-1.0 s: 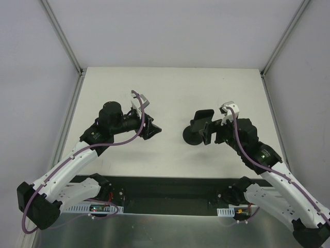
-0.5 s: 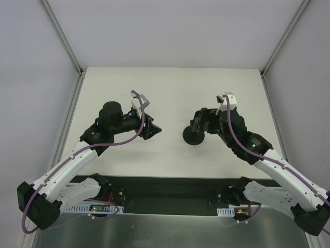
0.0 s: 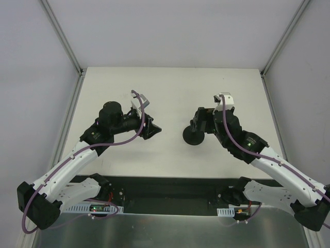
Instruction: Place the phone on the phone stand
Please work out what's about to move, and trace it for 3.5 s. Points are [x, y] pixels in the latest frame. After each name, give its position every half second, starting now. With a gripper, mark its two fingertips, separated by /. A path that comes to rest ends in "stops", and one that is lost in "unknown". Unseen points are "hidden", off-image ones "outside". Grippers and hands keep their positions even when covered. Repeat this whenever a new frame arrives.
black phone: [202, 120] [202, 120] [207, 116] [243, 84] [260, 65] [263, 62] stops
black phone stand with round base: [194, 132] [194, 132] [199, 129] [234, 100] [249, 83] [251, 79] stops
robot's right gripper: [195, 118]/[214, 117] [192, 112]/[211, 113] [197, 108]/[214, 108] [236, 76]/[252, 78] [257, 55]/[271, 57] [261, 51]/[275, 54] [260, 60]/[279, 65] [240, 82]/[259, 88]

